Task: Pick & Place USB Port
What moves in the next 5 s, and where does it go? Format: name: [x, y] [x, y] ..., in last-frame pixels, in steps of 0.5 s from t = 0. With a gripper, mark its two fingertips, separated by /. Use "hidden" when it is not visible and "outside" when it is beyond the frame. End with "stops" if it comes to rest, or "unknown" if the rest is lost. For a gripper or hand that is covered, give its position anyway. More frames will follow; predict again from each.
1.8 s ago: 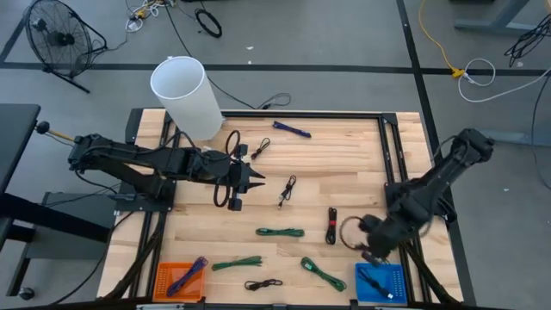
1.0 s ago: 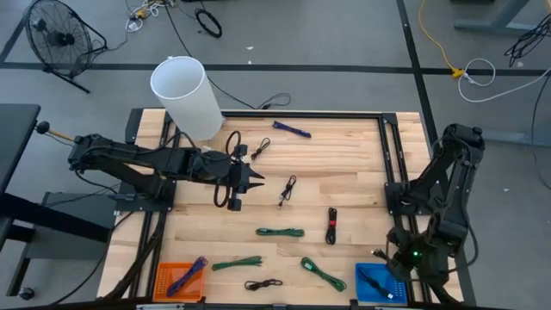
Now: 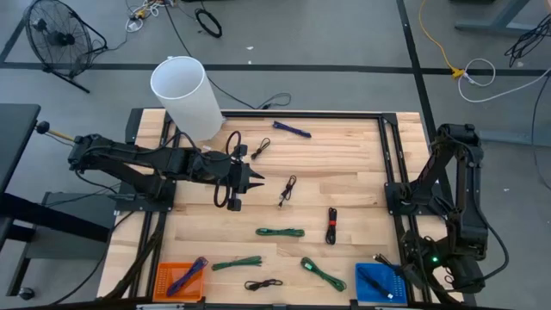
black USB cable bundle: [390, 266] [378, 279] [375, 282] stops
robot's right gripper: [395, 274]/[396, 273] [386, 288]/[387, 288] [387, 293]/[388, 291] [386, 290]/[388, 287] [384, 282]/[386, 280] [384, 282]/[387, 280] [383, 284]/[389, 279] [366, 263]/[371, 258] [346, 240]/[352, 236] [329, 229]/[335, 226] [328, 225]/[334, 221]

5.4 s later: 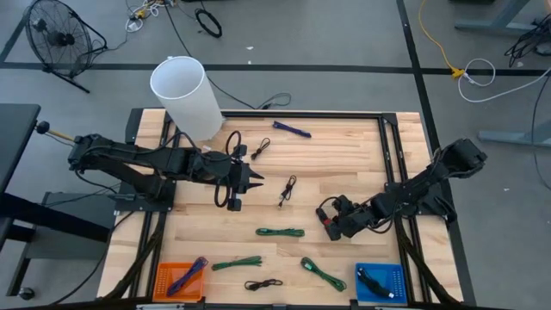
black cable with red strap: [327, 223] [336, 229] [362, 253] [381, 265] [386, 268] [387, 269] [387, 270] [375, 279] stops
robot's right gripper: [331, 224]/[332, 224] [338, 229]/[338, 229] [365, 263]/[365, 262] [384, 268]/[384, 268] [392, 275]/[393, 274] [393, 277]/[394, 276] [392, 278]/[394, 275] [391, 277]/[393, 273] [357, 242]/[360, 239] [316, 196]/[319, 192] [298, 155]/[301, 152]

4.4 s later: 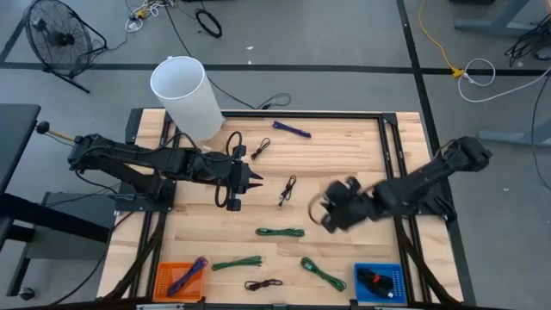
purple cable bundle: [292, 129] [292, 129] [292, 129] [292, 129] [293, 128] [293, 128] [293, 128] [292, 128] [293, 126] [290, 126] [291, 148]
robot's left gripper: [263, 179]/[262, 184] [263, 179]/[263, 184] [263, 179]/[263, 184] [264, 180]/[264, 185] [267, 182]/[266, 187] [267, 182]/[266, 187] [267, 182]/[266, 187] [267, 182]/[266, 187] [267, 182]/[266, 187] [267, 182]/[266, 187] [276, 177]/[276, 182]
robot's right gripper: [321, 203]/[324, 199] [300, 158]/[303, 154] [293, 139]/[297, 135] [295, 135]/[302, 129] [299, 139]/[306, 133] [297, 132]/[300, 129] [297, 133]/[305, 125] [304, 135]/[310, 127] [307, 133]/[307, 133] [300, 134]/[300, 134] [310, 153]/[310, 153]

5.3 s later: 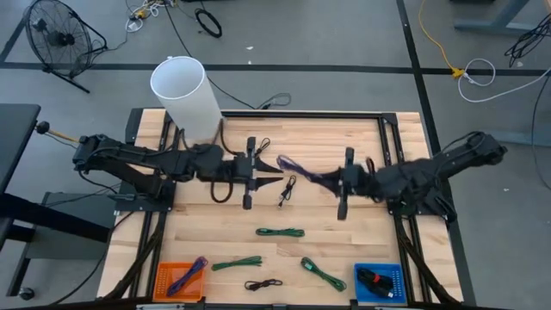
purple cable bundle: [299, 170] [295, 191] [290, 191] [281, 182] [275, 187] [250, 211] [226, 236] [205, 255] [187, 270] [182, 273] [183, 275]
robot's left gripper: [283, 173]/[283, 179] [283, 173]/[283, 180] [284, 174]/[281, 188] [283, 176]/[281, 191] [282, 185]/[281, 187] [273, 191]/[273, 193] [242, 227]/[242, 229] [199, 262]/[199, 264] [183, 273]/[183, 275] [177, 277]/[178, 279] [173, 278]/[175, 281]
robot's right gripper: [311, 179]/[311, 179] [303, 194]/[303, 194] [300, 194]/[300, 194] [290, 183]/[290, 183] [287, 185]/[287, 185] [289, 192]/[289, 188] [290, 193]/[291, 185] [290, 190]/[292, 181] [290, 188]/[292, 179] [289, 180]/[291, 171] [289, 172]/[291, 163]

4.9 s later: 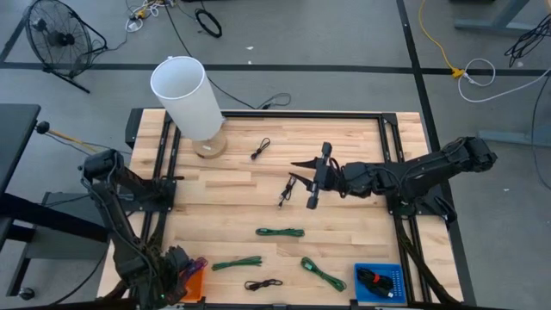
robot's left gripper: [173, 278]/[175, 281] [170, 280]/[172, 282] [169, 276]/[171, 280] [172, 272]/[174, 278] [199, 212]/[201, 219] [228, 160]/[231, 165] [251, 140]/[254, 145] [254, 142]/[257, 147] [259, 145]/[262, 149] [259, 147]/[262, 151] [259, 153]/[262, 156]

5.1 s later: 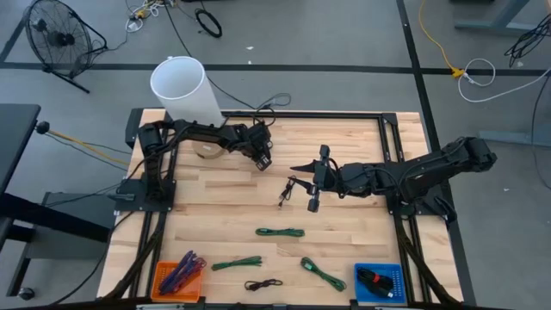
small thin black cable: [263, 150] [259, 163] [256, 176] [261, 188] [272, 197] [280, 197] [288, 195] [318, 211] [366, 252] [377, 276] hidden
robot's left gripper: [261, 154]/[262, 155] [264, 151]/[265, 152] [252, 176]/[252, 178] [259, 194]/[258, 196] [271, 198]/[271, 200] [275, 199]/[275, 201] [275, 194]/[275, 205] [268, 194]/[267, 206] [268, 195]/[266, 207] [268, 195]/[266, 207] [268, 190]/[267, 202]
robot's right gripper: [288, 177]/[290, 168] [289, 178]/[291, 169] [288, 183]/[290, 175] [281, 195]/[281, 185] [274, 200]/[274, 185] [274, 194]/[274, 186] [275, 190]/[275, 190] [317, 198]/[317, 198] [367, 248]/[367, 248] [373, 272]/[373, 272] [372, 270]/[372, 270]

